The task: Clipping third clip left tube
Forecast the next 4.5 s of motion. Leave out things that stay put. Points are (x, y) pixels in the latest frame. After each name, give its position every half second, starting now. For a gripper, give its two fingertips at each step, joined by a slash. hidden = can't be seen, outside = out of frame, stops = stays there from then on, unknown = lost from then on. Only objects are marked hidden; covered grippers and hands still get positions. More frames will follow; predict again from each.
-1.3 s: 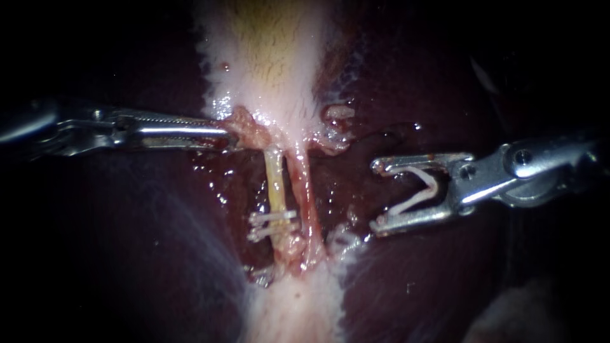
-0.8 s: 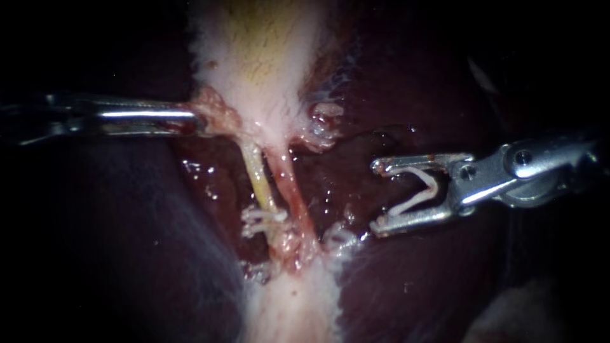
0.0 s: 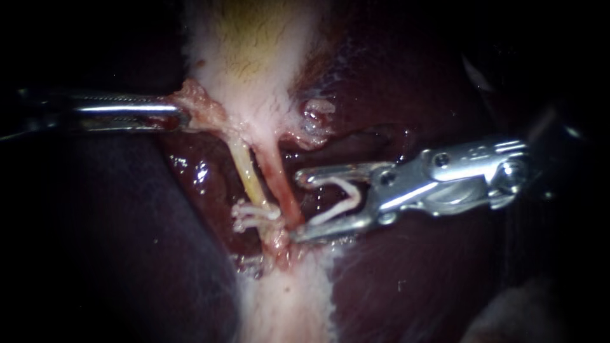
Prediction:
white surgical clip: (333, 203) (293, 203) (291, 197) (268, 185) (253, 174) (238, 162) (235, 160) (235, 160) (241, 155) (249, 150)
right gripper: (296, 177)/(289, 236) (261, 179)/(256, 236) (264, 175)/(255, 225) (252, 166)/(234, 212) (232, 154)/(216, 202) (213, 142)/(198, 192) (205, 142)/(193, 190) (199, 144)/(192, 191) (202, 148)/(198, 179) (207, 152)/(206, 163)

